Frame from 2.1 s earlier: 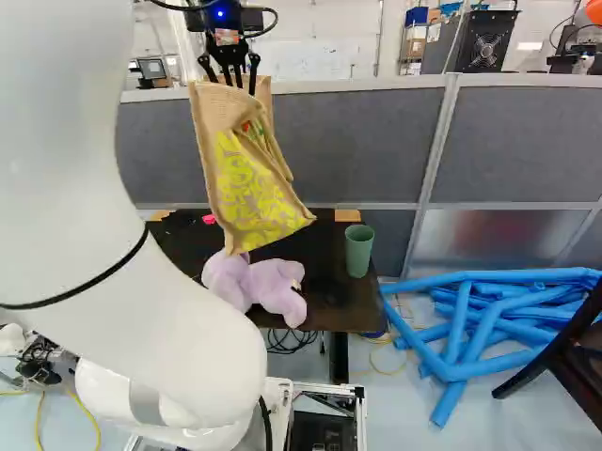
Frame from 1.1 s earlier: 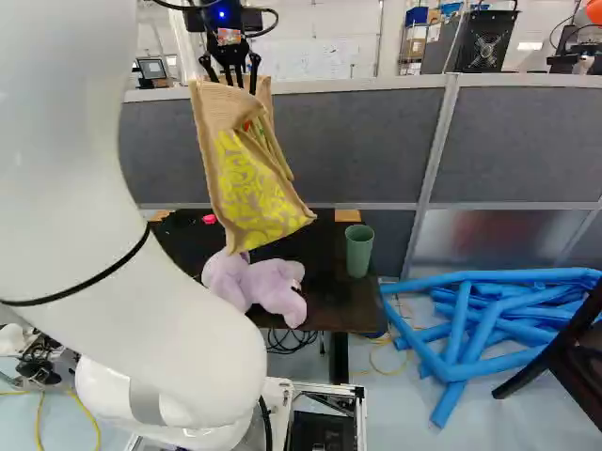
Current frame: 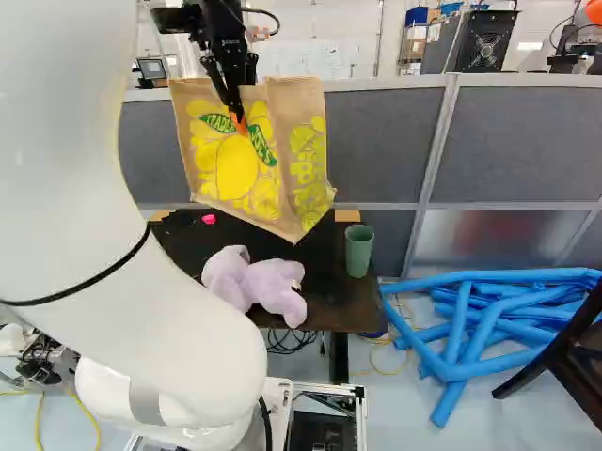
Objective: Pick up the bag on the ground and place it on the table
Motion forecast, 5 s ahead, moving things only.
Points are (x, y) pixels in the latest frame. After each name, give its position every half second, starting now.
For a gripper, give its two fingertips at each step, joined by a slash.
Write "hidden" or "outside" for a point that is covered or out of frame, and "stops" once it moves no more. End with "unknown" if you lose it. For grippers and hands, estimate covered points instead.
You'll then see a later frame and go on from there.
burlap tote bag with lemon print: (254, 153) (254, 149) (252, 148) (252, 148) (254, 148) (257, 145) (261, 143) (264, 144) (265, 151) (266, 158) (263, 167)
black gripper with orange fingertips: (242, 134)/(246, 132) (242, 135)/(245, 132) (243, 136)/(245, 133) (243, 136)/(245, 133) (244, 135)/(247, 131) (247, 133)/(250, 129) (251, 129)/(254, 126) (254, 131)/(257, 127) (256, 139)/(258, 135) (257, 147)/(260, 143) (254, 155)/(257, 151)

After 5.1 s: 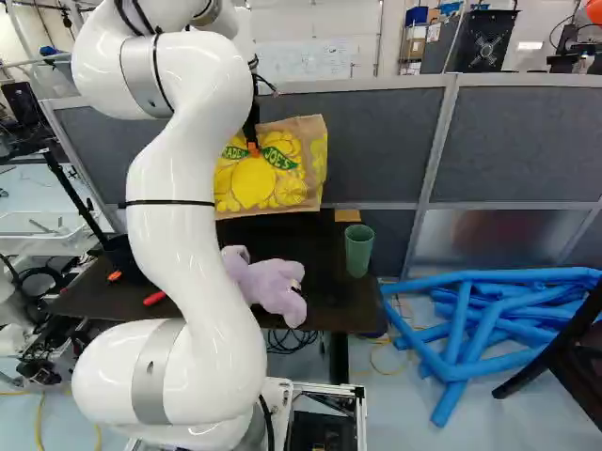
burlap tote bag with lemon print: (262, 169) (259, 176) (257, 185) (255, 196) (259, 201) stops
black gripper with orange fingertips: (254, 157)/(257, 153) (252, 165)/(255, 161) (250, 174)/(253, 171) (248, 185)/(251, 181) (248, 191)/(253, 185) (244, 192)/(256, 181) (241, 187)/(257, 174) (238, 179)/(254, 167) (234, 170)/(252, 159) (232, 161)/(249, 150) (230, 154)/(248, 143)

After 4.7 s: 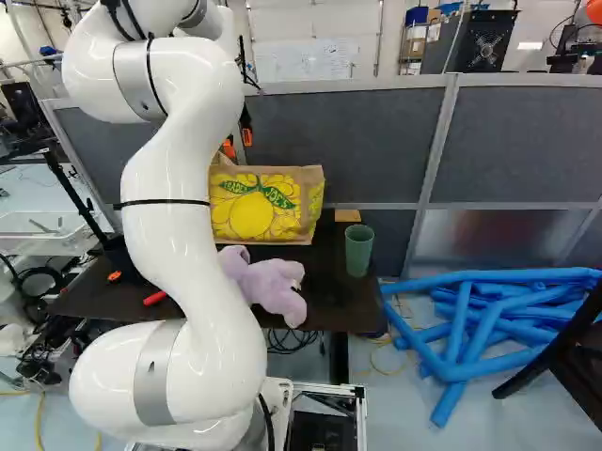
burlap tote bag with lemon print: (262, 203) (262, 203) (264, 200) (266, 195) (269, 189) (273, 181) (277, 173) (281, 166) (284, 162) stops

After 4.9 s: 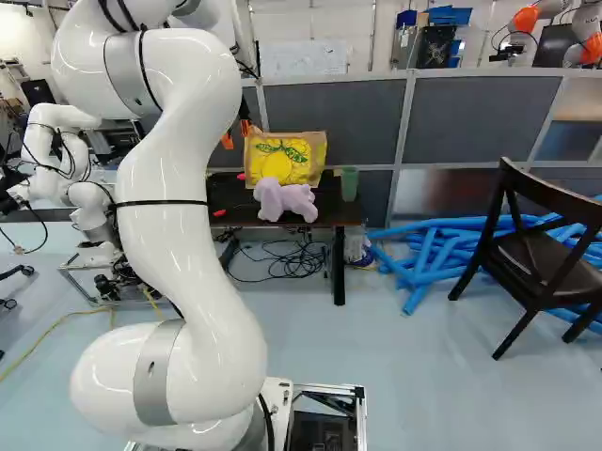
black gripper with orange fingertips: (229, 149)/(246, 138) (231, 153)/(251, 139) (234, 157)/(255, 141) (237, 161)/(260, 143) (243, 168)/(268, 149) (248, 174)/(276, 154) (252, 181)/(285, 163) (255, 186)/(293, 175) (257, 191)/(301, 186) (256, 199)/(304, 198) (253, 207)/(305, 208)

